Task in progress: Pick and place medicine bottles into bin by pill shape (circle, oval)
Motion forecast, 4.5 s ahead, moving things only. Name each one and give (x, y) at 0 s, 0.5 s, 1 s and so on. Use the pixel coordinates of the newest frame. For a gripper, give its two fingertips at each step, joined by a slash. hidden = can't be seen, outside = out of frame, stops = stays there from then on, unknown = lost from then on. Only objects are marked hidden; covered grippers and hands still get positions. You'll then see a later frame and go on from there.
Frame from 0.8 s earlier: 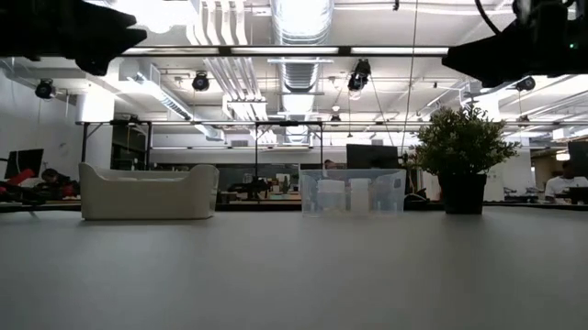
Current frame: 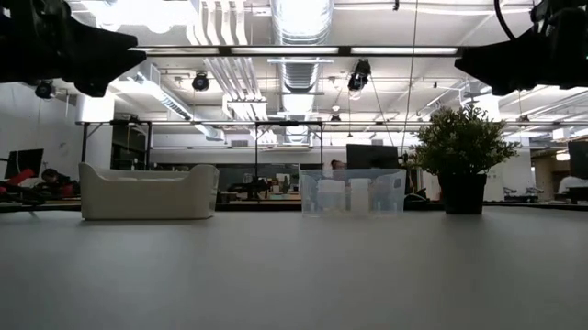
robot's left gripper: (146, 61)/(138, 51) (150, 75)/(144, 68) (153, 86)/(147, 82) (154, 95)/(148, 93) (155, 103)/(148, 102) (156, 109)/(149, 109) stops

